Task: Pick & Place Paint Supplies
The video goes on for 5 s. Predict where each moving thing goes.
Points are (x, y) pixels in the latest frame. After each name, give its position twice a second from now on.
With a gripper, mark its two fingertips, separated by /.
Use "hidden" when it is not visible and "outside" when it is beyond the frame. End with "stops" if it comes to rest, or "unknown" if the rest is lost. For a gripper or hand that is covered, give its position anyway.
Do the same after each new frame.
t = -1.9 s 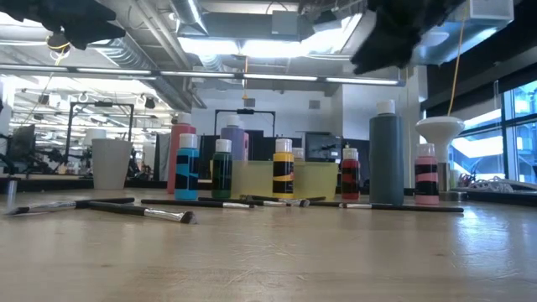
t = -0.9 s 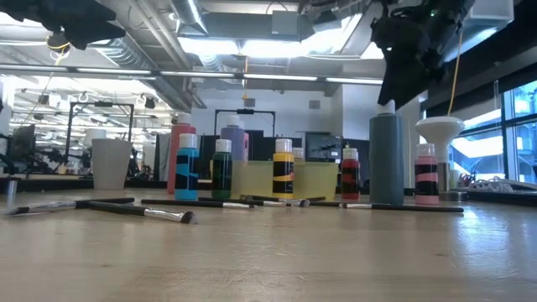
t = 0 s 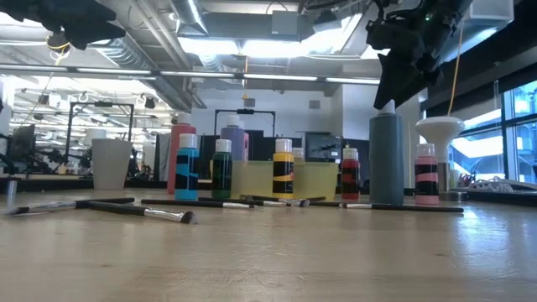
large dark gray paint bottle: (386, 154) (386, 154) (386, 154) (386, 154) (386, 154) (385, 150) (359, 113) (333, 73) (316, 93) (318, 115) (320, 135)
robot's right gripper: (376, 109)/(384, 112) (376, 114)/(384, 117) (376, 114)/(384, 117) (377, 115)/(383, 117) (378, 115)/(383, 117) (377, 112)/(382, 114) (355, 67)/(359, 72) (337, 35)/(342, 41) (319, 65)/(326, 70) (312, 101)/(320, 104) (321, 107)/(329, 109)

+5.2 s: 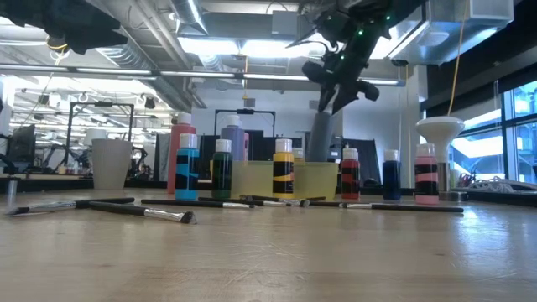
large dark gray paint bottle: (320, 139) (320, 154) (317, 159) stops
robot's left gripper: (128, 42)/(121, 28) (128, 40)/(119, 26) (128, 40)/(120, 26) (128, 39)/(119, 24) (127, 37)/(117, 22) stops
robot's right gripper: (319, 112)/(327, 114) (317, 127)/(325, 128) (312, 134)/(320, 135) (308, 136)/(318, 137) (304, 134)/(319, 134) (308, 119)/(326, 115) (306, 96)/(320, 92) (336, 112)/(361, 113) (348, 131)/(374, 130) (340, 138)/(366, 139) (337, 144)/(364, 145)

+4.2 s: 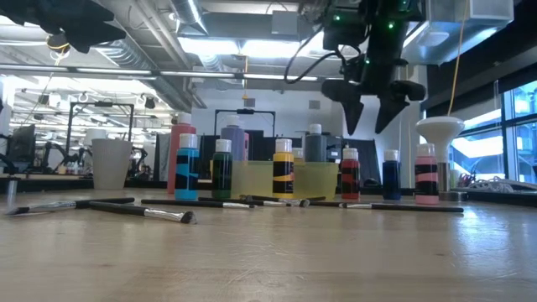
robot's right gripper: (349, 134)/(375, 133) (341, 140)/(367, 141) (337, 143)/(363, 145) (337, 145)/(363, 147) (337, 150)/(363, 150) (337, 150)/(361, 150) (338, 155)/(361, 154) (338, 155)/(361, 155) (338, 156)/(361, 155) (336, 163)/(359, 162) (338, 163)/(357, 162)

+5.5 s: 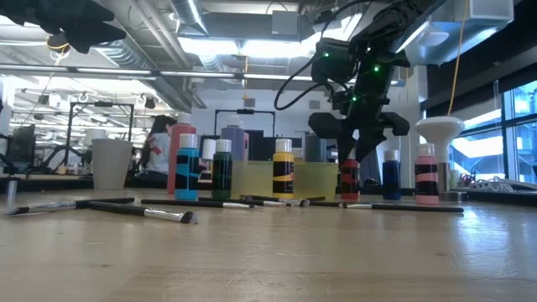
small red paint bottle: (349, 174) (349, 174) (352, 171) (355, 169) (355, 161) (340, 127) (327, 102) (326, 119) (324, 136) (323, 152) (323, 163)
robot's right gripper: (341, 163)/(353, 162) (342, 163)/(353, 162) (344, 158)/(355, 158) (346, 156)/(357, 155) (350, 156)/(361, 154) (344, 116)/(354, 114) (318, 94)/(328, 94) (317, 122)/(327, 122) (318, 135)/(328, 135) (318, 140)/(328, 140) (316, 157)/(326, 157)

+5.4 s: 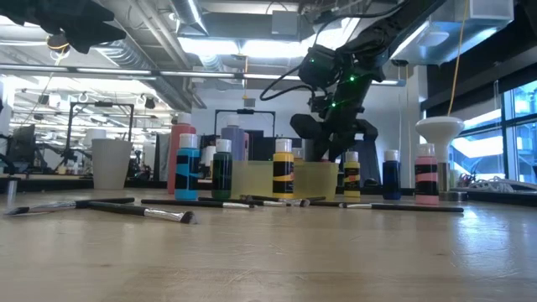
robot's right gripper: (315, 162)/(325, 162) (312, 163)/(326, 163) (310, 153)/(326, 153) (326, 127)/(342, 126) (347, 122)/(363, 121) (345, 123)/(361, 125) (342, 96)/(349, 107) (355, 108)/(346, 108) (357, 167)/(344, 159) (350, 173)/(335, 168) (378, 214)/(362, 207)

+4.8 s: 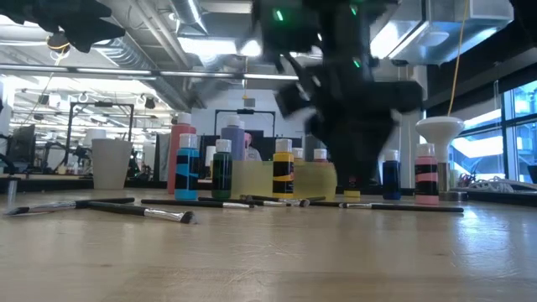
robot's right gripper: (361, 190)/(345, 187) (370, 211)/(355, 204) (359, 198)/(348, 193) (353, 197)/(346, 190) (346, 198)/(340, 192) (356, 213)/(349, 206) (351, 214)/(348, 209) (346, 213)/(344, 210) (350, 212)/(348, 210) stops

